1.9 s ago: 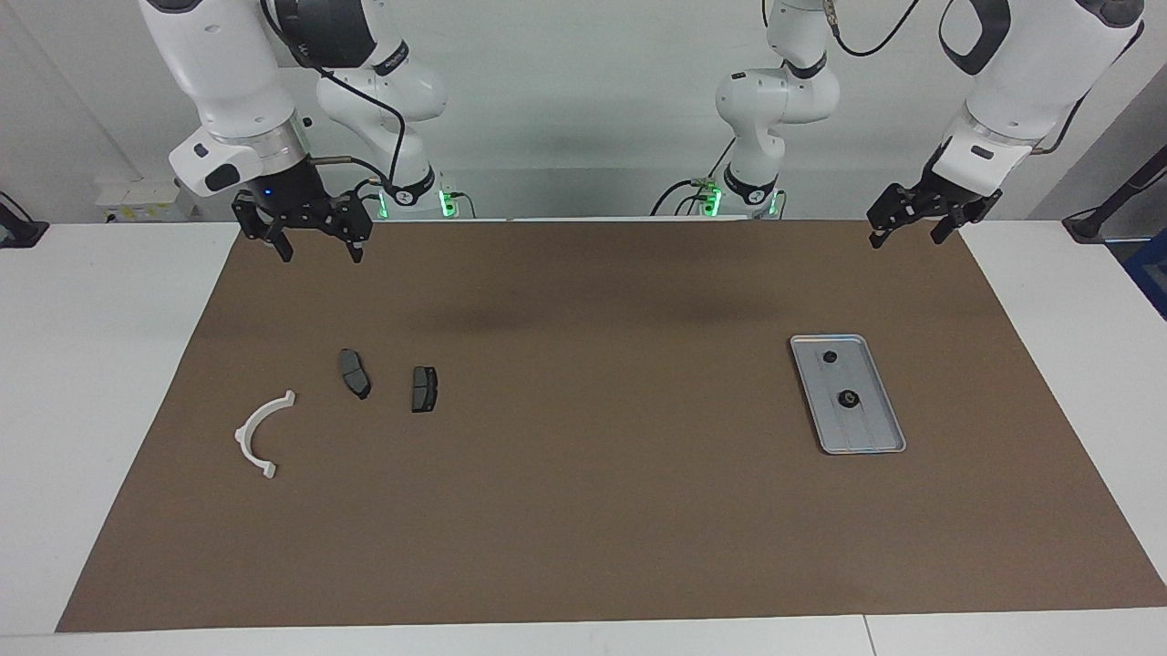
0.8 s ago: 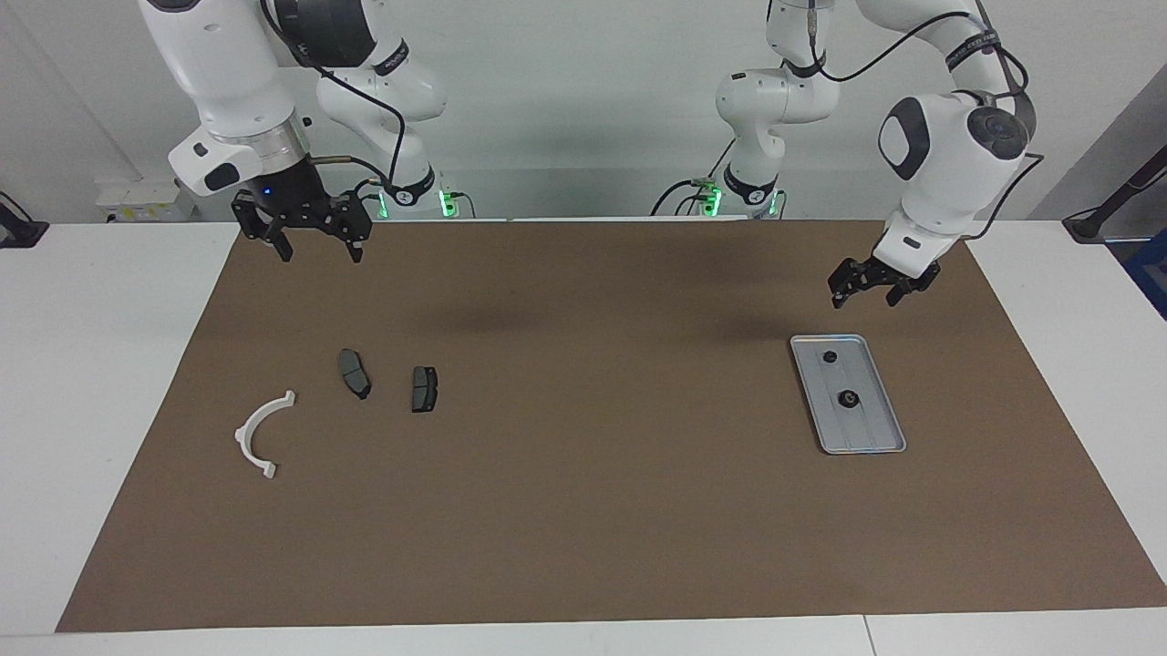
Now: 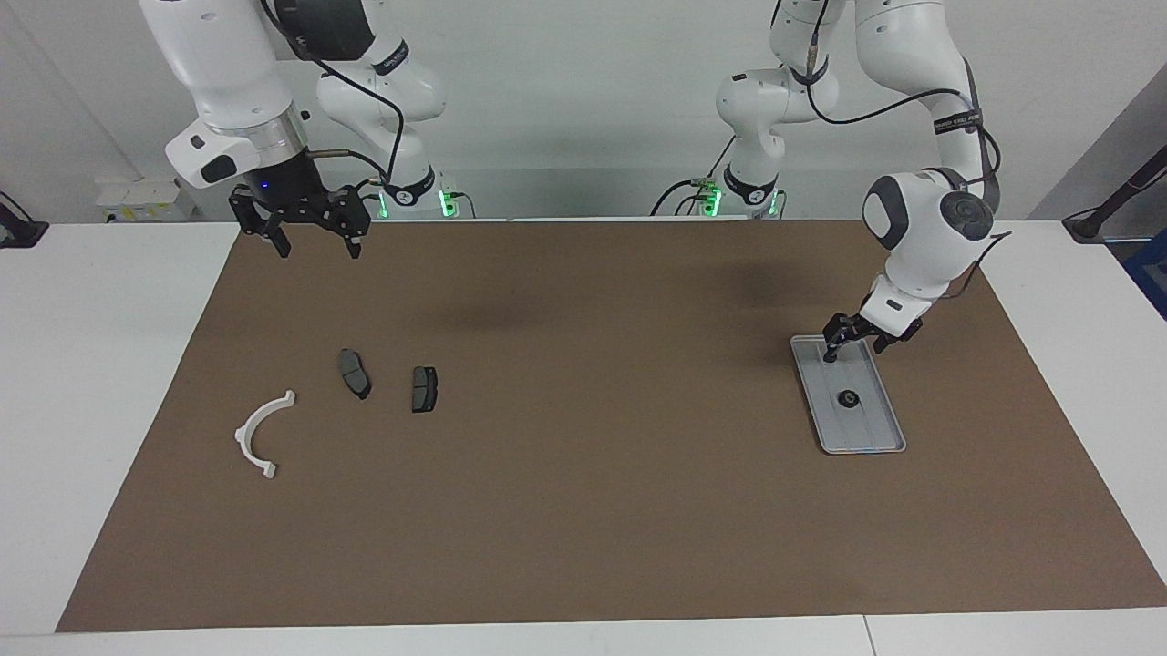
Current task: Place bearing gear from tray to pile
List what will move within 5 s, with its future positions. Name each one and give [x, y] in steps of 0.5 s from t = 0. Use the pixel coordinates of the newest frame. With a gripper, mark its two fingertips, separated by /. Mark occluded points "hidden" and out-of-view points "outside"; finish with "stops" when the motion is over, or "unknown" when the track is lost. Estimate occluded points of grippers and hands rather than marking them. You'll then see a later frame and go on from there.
small black bearing gear: [830, 355] [830, 355] [830, 355] [830, 355] [802, 356] [738, 356] [674, 357] [644, 371] [638, 381] stops
robot's left gripper: [834, 353]/[877, 350] [828, 360]/[870, 358] [822, 360]/[858, 357] [807, 359]/[842, 357] [811, 360]/[836, 357] [822, 363]/[833, 362] [688, 363]/[699, 359] [630, 380]/[640, 375] [632, 386]/[644, 380] [707, 402]/[752, 385] [849, 387]/[895, 377]
robot's right gripper: [288, 252]/[353, 254] [287, 252]/[352, 253] [286, 251]/[351, 253] [286, 251]/[351, 253] [286, 251]/[351, 253] [286, 251]/[352, 252] [286, 251]/[352, 252] [289, 250]/[354, 252] [293, 248]/[356, 249] [323, 256]/[383, 259] [451, 291]/[504, 301]

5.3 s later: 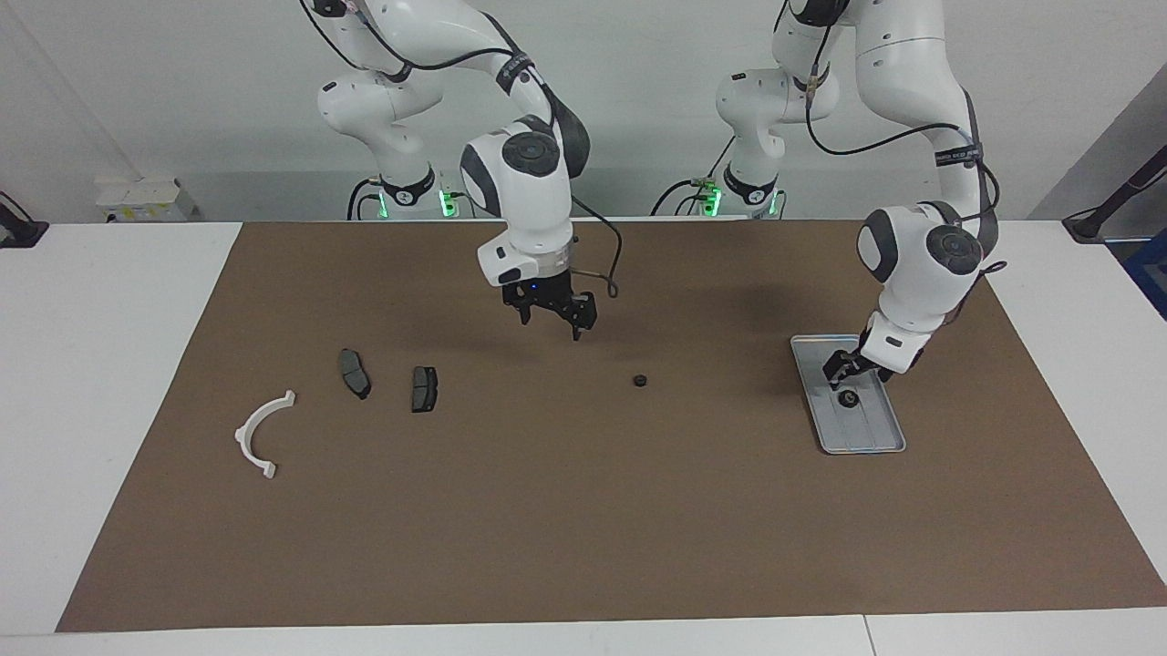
small black bearing gear: [640, 381] [640, 381] [640, 381] [640, 381] [640, 381] [640, 381] [587, 384] [470, 399] [337, 431] [330, 465] [333, 471]
larger black bearing gear: [848, 397] [848, 397] [848, 397] [848, 397] [872, 385] [879, 379] [875, 379] [793, 366] [649, 341] [615, 341] [615, 354]
robot's left gripper: [837, 388]/[882, 380] [834, 397]/[878, 388] [830, 403]/[870, 395] [840, 405]/[856, 401] [864, 392]/[882, 388] [879, 382]/[897, 378] [876, 383]/[894, 379] [834, 383]/[853, 380] [630, 339]/[649, 334] [608, 348]/[627, 343] [608, 363]/[625, 359]
robot's right gripper: [528, 323]/[576, 338] [593, 349]/[638, 370] [614, 364]/[654, 385] [622, 363]/[660, 383] [623, 371]/[658, 389] [629, 378]/[650, 389] [609, 385]/[620, 391] [460, 381]/[475, 384] [318, 434]/[333, 433] [323, 468]/[337, 466] [326, 476]/[341, 474]

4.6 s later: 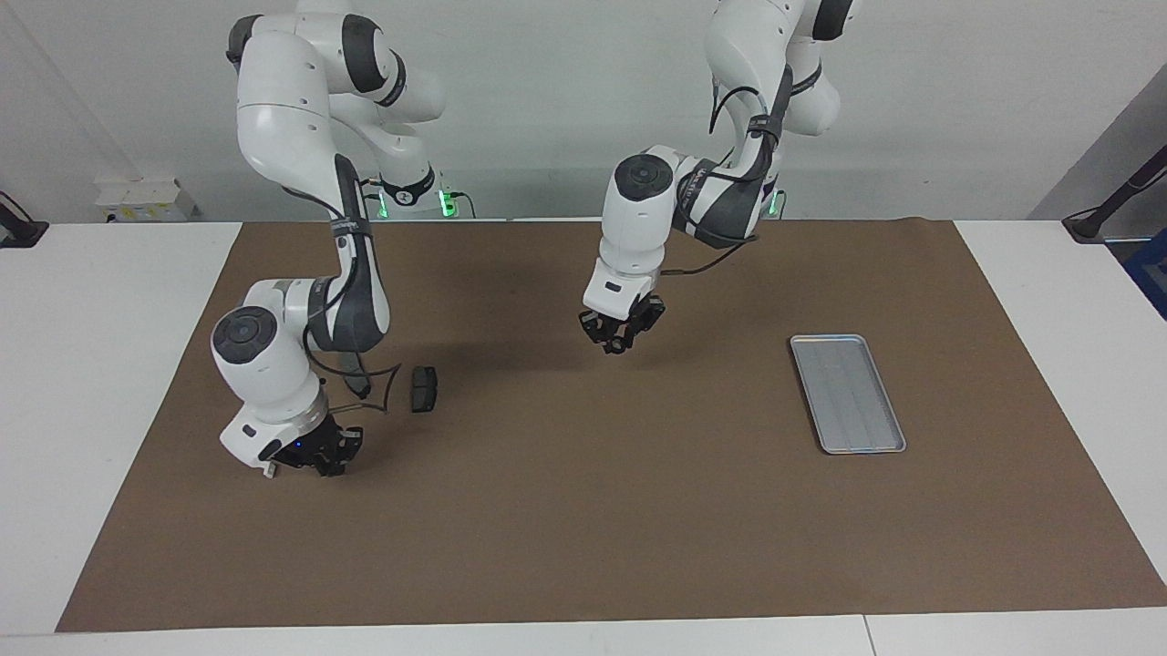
robot's left gripper: [607, 352]/[626, 347] [609, 364]/[626, 359] [606, 369]/[623, 364] [603, 373]/[620, 369] [597, 377]/[633, 367] [699, 367]/[747, 348] [894, 293]/[952, 285] [900, 256]/[961, 251] [904, 248]/[964, 242] [903, 251]/[963, 245] [890, 254]/[947, 248]
robot's right gripper: [324, 471]/[339, 469] [325, 476]/[342, 474] [310, 466]/[367, 457] [335, 410]/[397, 401] [346, 402]/[407, 396] [466, 366]/[519, 379] [572, 357]/[616, 379] [593, 368]/[634, 392] [594, 359]/[633, 383] [599, 353]/[634, 375] [603, 358]/[631, 374]

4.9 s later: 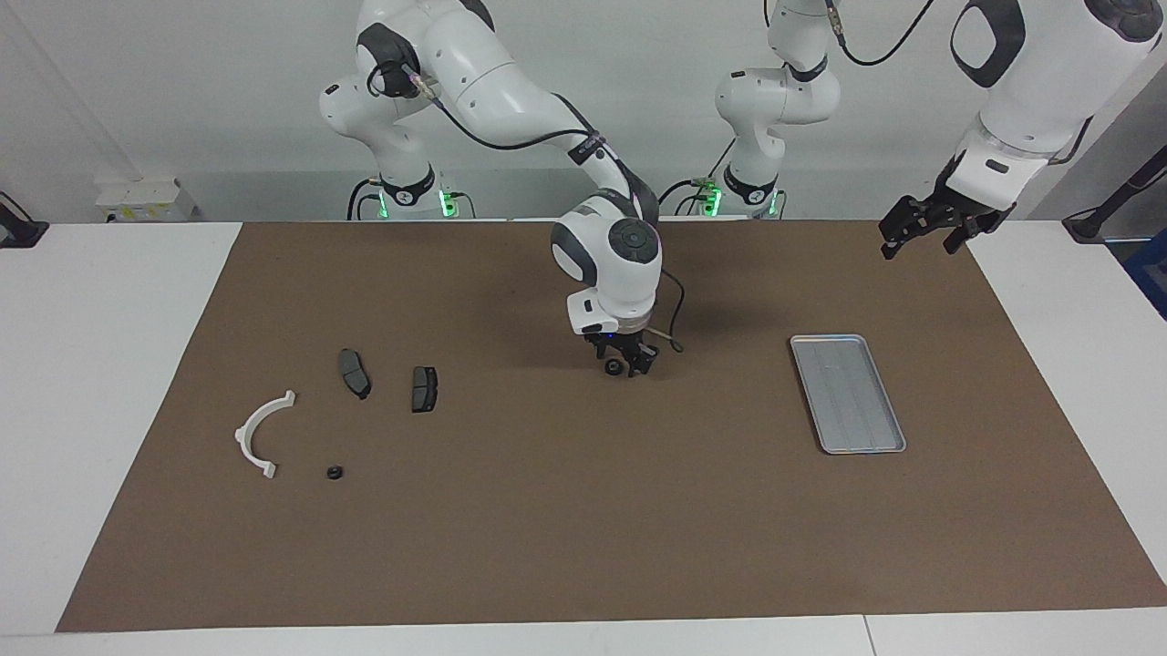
larger black bearing gear: [613, 366] [612, 366] [594, 366] [475, 412] [401, 450] [390, 471] stops
robot's right gripper: [602, 358]/[631, 374] [611, 363]/[625, 371] [596, 358]/[611, 367] [467, 391]/[487, 395] [387, 448]/[406, 448] [380, 469]/[399, 467] [376, 469]/[402, 467] [348, 453]/[405, 448] [325, 438]/[385, 433] [314, 413]/[376, 409] [277, 258]/[345, 257]

